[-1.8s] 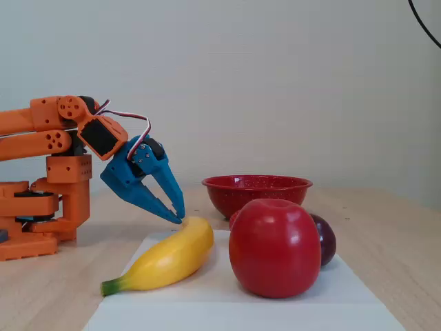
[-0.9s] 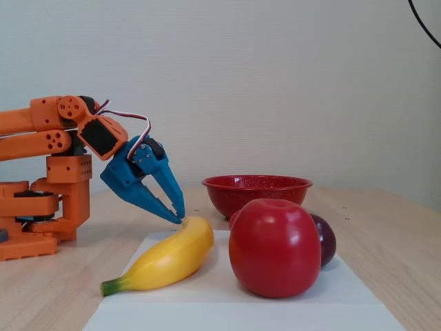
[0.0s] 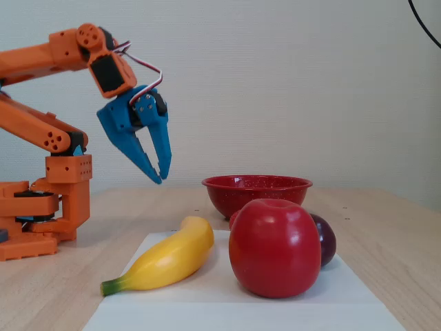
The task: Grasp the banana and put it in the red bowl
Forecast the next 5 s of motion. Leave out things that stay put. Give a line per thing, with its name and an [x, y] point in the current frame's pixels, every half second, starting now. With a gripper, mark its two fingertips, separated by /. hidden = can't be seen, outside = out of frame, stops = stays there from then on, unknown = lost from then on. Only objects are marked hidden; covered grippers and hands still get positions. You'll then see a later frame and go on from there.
yellow banana: [170, 258] [170, 258] [170, 258] [170, 258] [170, 258] [170, 258] [170, 258] [165, 258] [155, 227] [180, 154] [212, 111]
blue gripper: [160, 183]/[165, 179] [156, 161]/[163, 157] [156, 179]/[215, 158] [155, 201]/[258, 164] [159, 235]/[264, 196] [166, 250]/[270, 208] [165, 255]/[243, 238] [164, 255]/[215, 259] [161, 222]/[204, 233] [181, 155]/[226, 164] [205, 119]/[244, 118]

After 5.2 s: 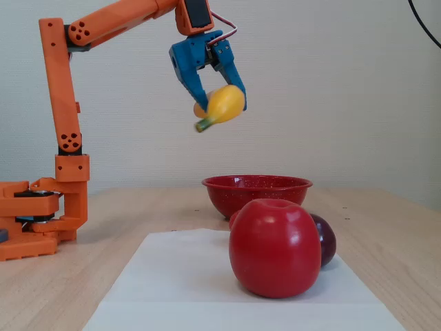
yellow banana: [220, 105] [239, 130] [251, 164] [252, 178] stops
blue gripper: [210, 115]/[245, 110] [230, 143]/[255, 122] [240, 173]/[263, 152] [236, 174]/[255, 159] [231, 155]/[240, 149] [225, 127]/[230, 123] [217, 128]/[221, 122] [209, 157]/[211, 150] [205, 199]/[207, 193] [194, 210]/[196, 203] [184, 219]/[186, 213]

